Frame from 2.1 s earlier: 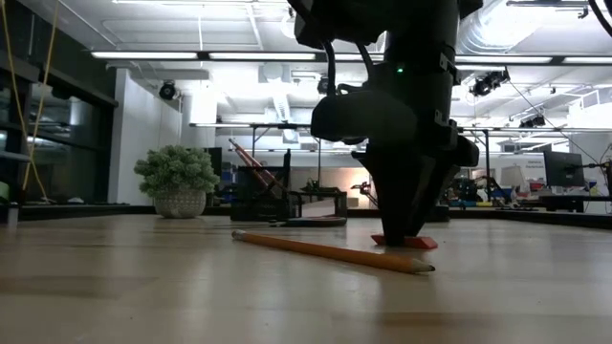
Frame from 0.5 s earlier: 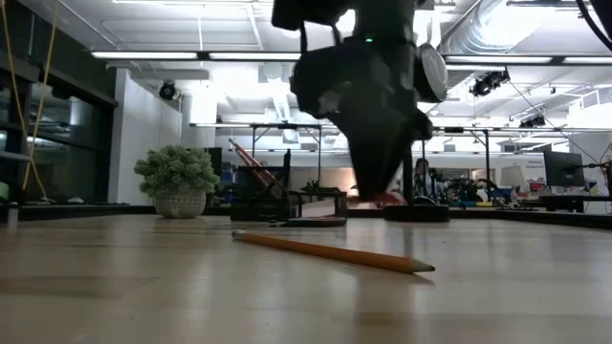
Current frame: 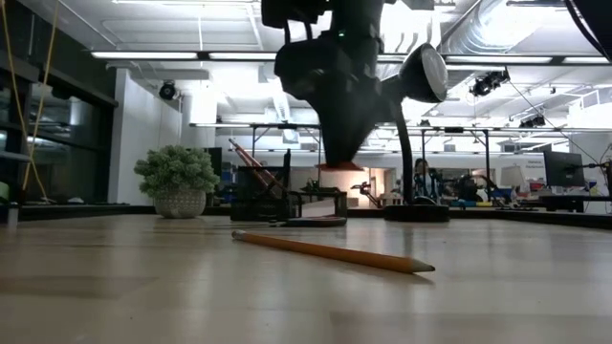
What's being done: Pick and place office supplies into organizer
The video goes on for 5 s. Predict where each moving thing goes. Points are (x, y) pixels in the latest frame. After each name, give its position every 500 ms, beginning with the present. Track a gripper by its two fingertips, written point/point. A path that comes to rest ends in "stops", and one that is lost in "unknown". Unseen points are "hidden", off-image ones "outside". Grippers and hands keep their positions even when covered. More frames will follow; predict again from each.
red eraser: (339, 167) (324, 156) (321, 157) (316, 158) (304, 164) (281, 172) (263, 168) (250, 172) (250, 189) (252, 204) (253, 207)
robot's right gripper: (334, 171)/(341, 173) (318, 158)/(324, 160) (316, 160)/(322, 161) (310, 160)/(316, 162) (295, 152)/(300, 153) (288, 178)/(291, 176) (250, 164)/(252, 161) (245, 175)/(247, 172) (244, 194)/(246, 190) (247, 197)/(250, 190) (241, 186)/(243, 180)

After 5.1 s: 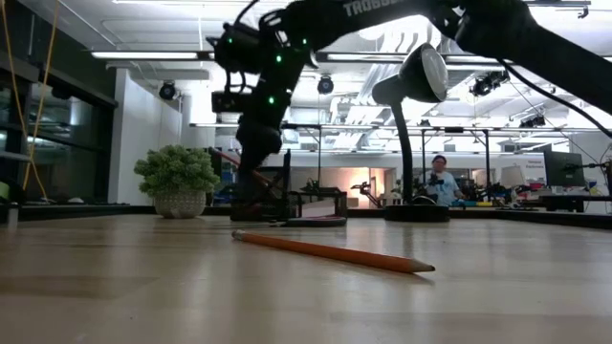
orange pencil: (334, 252) (334, 252) (334, 252) (334, 252) (334, 252) (334, 252) (334, 252) (334, 252) (336, 249) (342, 244) (348, 244)
robot's right gripper: (238, 180)/(240, 176) (274, 156)/(275, 157) (252, 135)/(265, 139) (239, 127)/(256, 132) (223, 189)/(240, 192) (217, 210)/(238, 211) (226, 228)/(248, 227) (226, 233)/(248, 232) (222, 241)/(237, 240) (227, 239)/(230, 239) (238, 220)/(238, 220)

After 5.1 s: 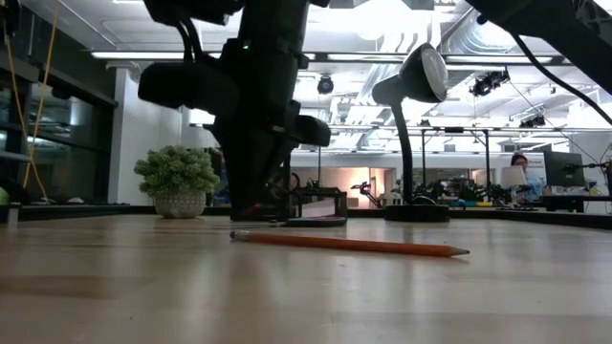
orange pencil: (349, 244) (349, 244) (349, 244) (349, 244) (349, 244) (355, 243) (360, 235) (353, 213) (338, 176) (303, 144) (264, 120)
robot's right gripper: (238, 212)/(238, 212) (220, 202)/(222, 203) (218, 211)/(231, 212) (223, 224)/(235, 224) (221, 241)/(234, 240) (228, 240)/(229, 240) (249, 222)/(249, 222) (251, 189)/(251, 189) (260, 152)/(260, 152) (258, 102)/(258, 102) (237, 74)/(237, 74)

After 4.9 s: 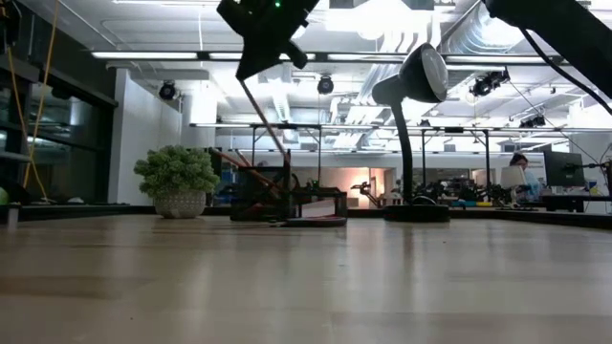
orange pencil: (267, 124) (254, 105) (261, 129) (263, 148) (259, 163) (251, 174) stops
robot's left gripper: outside outside outside outside outside outside outside outside outside outside (221, 48)/(221, 45)
robot's right gripper: (239, 78)/(239, 78) (237, 61)/(237, 61) (250, 87)/(250, 87) (249, 117)/(249, 117) (250, 131)/(250, 131) (245, 133)/(253, 136) (246, 89)/(251, 93) (287, 95)/(284, 99) (304, 113)/(297, 114) (351, 142)/(347, 145) (413, 127)/(413, 127)

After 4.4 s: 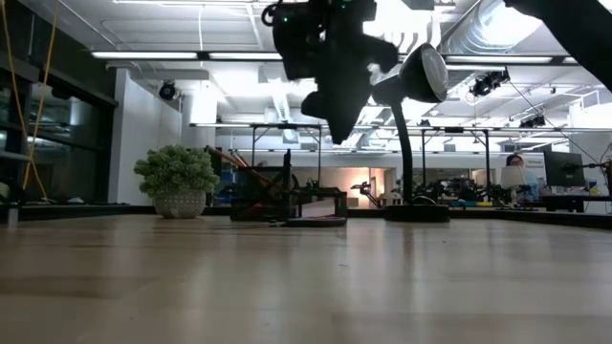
robot's left gripper: outside (202, 41)/(202, 39) (272, 97)/(274, 95) (306, 136)/(315, 128) (315, 162)/(324, 162) (311, 193)/(320, 194) (314, 192)/(328, 193) (308, 209)/(329, 204) (303, 215)/(322, 213) (316, 194)/(335, 193) (314, 210)/(333, 211)
robot's right gripper: (342, 142)/(337, 145) (400, 133)/(399, 134) (437, 118)/(436, 118) (434, 81)/(433, 81) (444, 64)/(443, 65) (433, 56)/(433, 56) (426, 48)/(426, 48) (421, 46)/(421, 47) (414, 40)/(414, 40) (414, 40)/(414, 41) (408, 43)/(408, 43)

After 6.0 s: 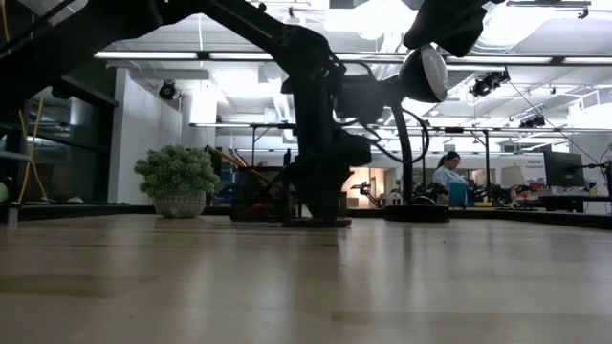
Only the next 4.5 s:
dark-handled scissors: (296, 224) (300, 217) (303, 211) (308, 197) (316, 152) (322, 113) (318, 98) (315, 93) (314, 103) (317, 111)
robot's left gripper: (319, 226)/(328, 227) (318, 227)/(324, 227) (320, 227)/(324, 228) (327, 201)/(330, 202) (339, 148)/(342, 149) (345, 102)/(348, 103) (337, 81)/(341, 82) (337, 79)/(340, 79) (334, 100)/(337, 102) (328, 88)/(332, 88)
robot's right gripper: (406, 42)/(406, 42) (407, 42)/(407, 42) (410, 46)/(410, 47) (428, 41)/(428, 42) (495, 24)/(495, 24) (496, 17)/(496, 18) (481, 19)/(481, 20) (467, 22)/(467, 23) (459, 28)/(459, 29) (451, 32)/(451, 32)

